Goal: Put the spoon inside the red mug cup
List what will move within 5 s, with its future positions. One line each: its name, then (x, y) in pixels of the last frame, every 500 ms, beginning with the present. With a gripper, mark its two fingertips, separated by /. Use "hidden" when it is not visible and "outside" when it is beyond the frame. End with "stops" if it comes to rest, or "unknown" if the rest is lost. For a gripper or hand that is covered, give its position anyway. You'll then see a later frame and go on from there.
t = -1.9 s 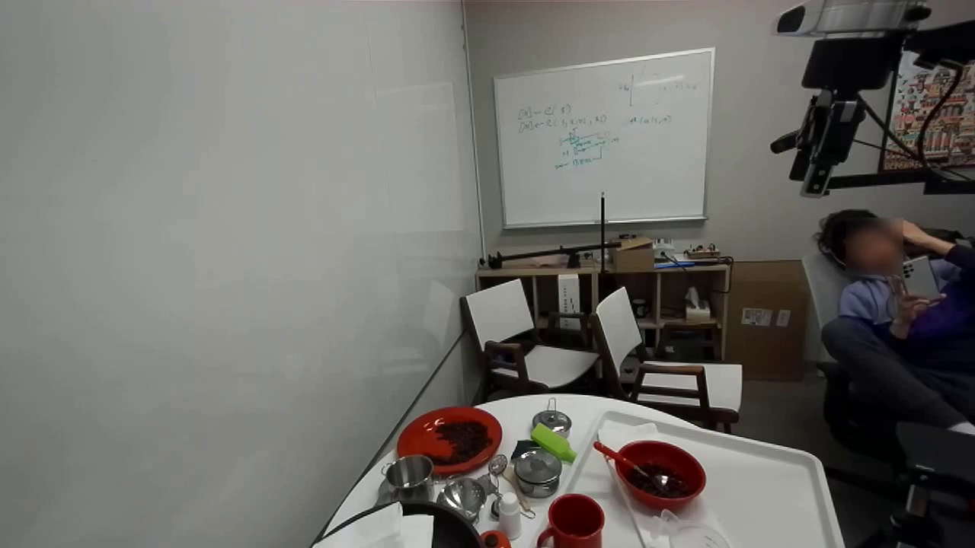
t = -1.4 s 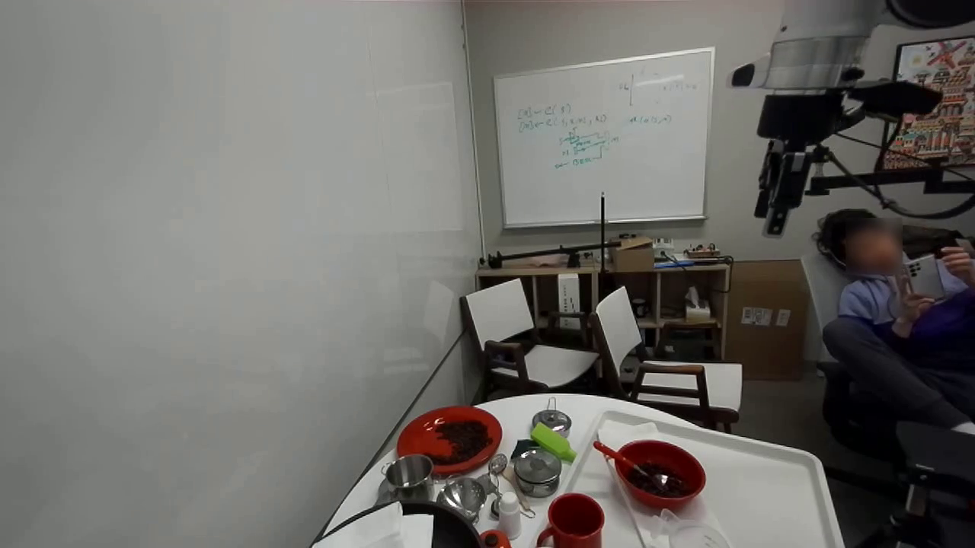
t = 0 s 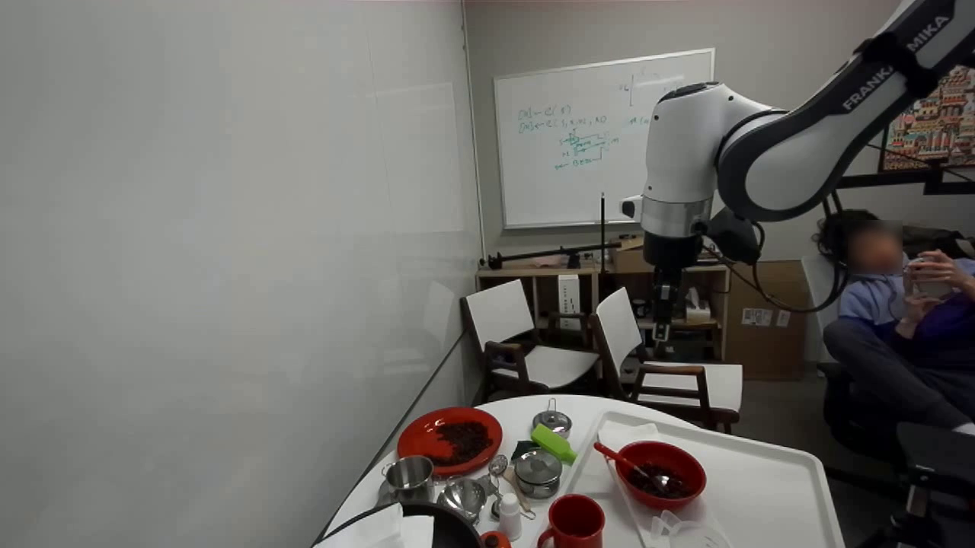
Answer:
gripper: (660, 308)/(656, 338) (597, 368)/(581, 401) (592, 401)/(574, 431) (608, 407)/(591, 435) (617, 423)/(601, 453) (614, 437)/(597, 469) (611, 442)/(598, 466) (609, 449)/(606, 456) (603, 447)/(599, 453) (590, 439)/(586, 445) (594, 420)/(589, 425)

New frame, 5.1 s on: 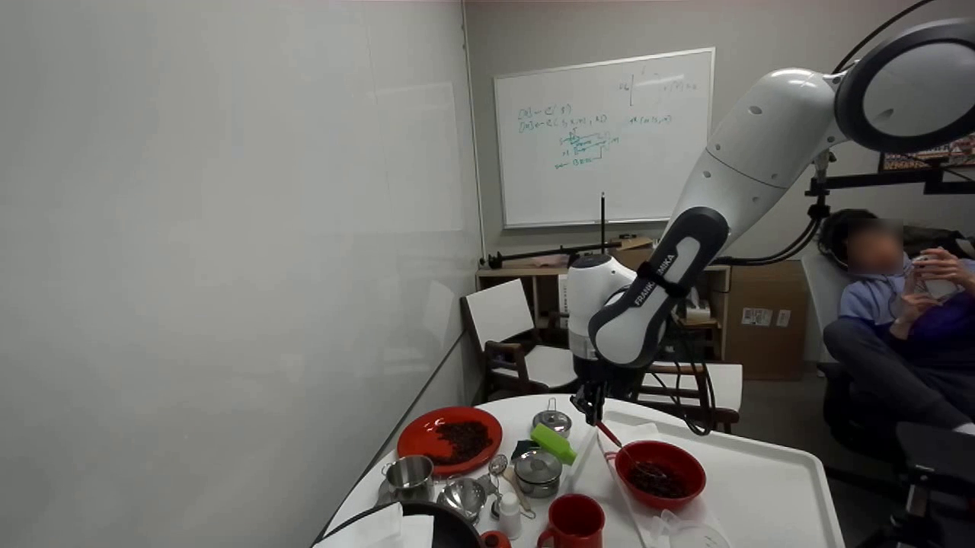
red-handled metal spoon: (625, 451) (625, 451) (625, 451) (621, 444) (617, 437) (598, 438) (569, 445) (553, 449) (545, 452) (551, 472) (559, 486)
gripper: (596, 418)/(591, 423) (593, 411)/(588, 415) (595, 412)/(590, 415) (599, 405)/(594, 407) (593, 393)/(588, 396) (563, 391)/(559, 395) (529, 409)/(525, 416) (519, 408)/(514, 414) (519, 409)/(513, 415) (525, 427)/(519, 432) (539, 438)/(532, 444)

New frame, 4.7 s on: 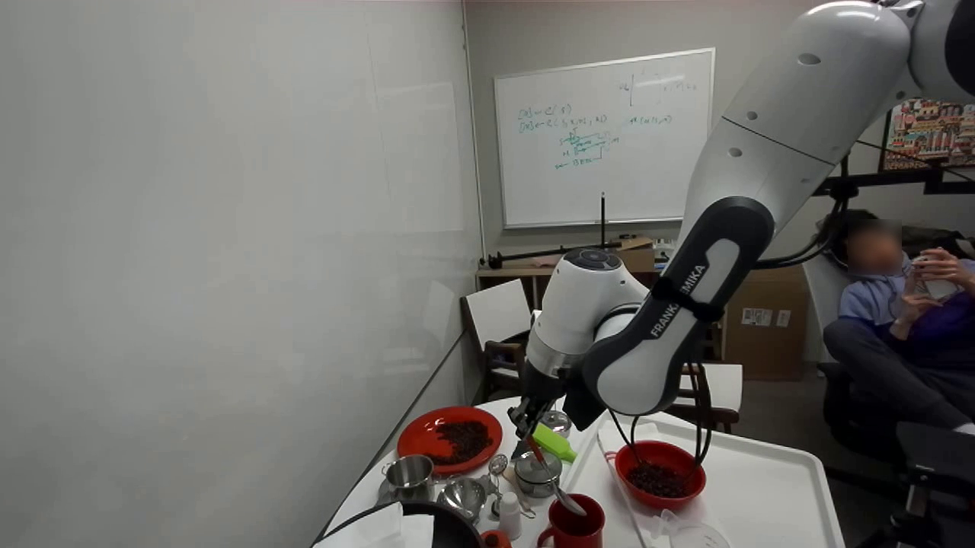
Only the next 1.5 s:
red-handled metal spoon: (553, 478) (562, 489) (571, 501) (579, 511)
gripper: (526, 430)/(519, 436) (545, 443)/(540, 449) (548, 458)/(543, 464) (567, 478)/(551, 503)

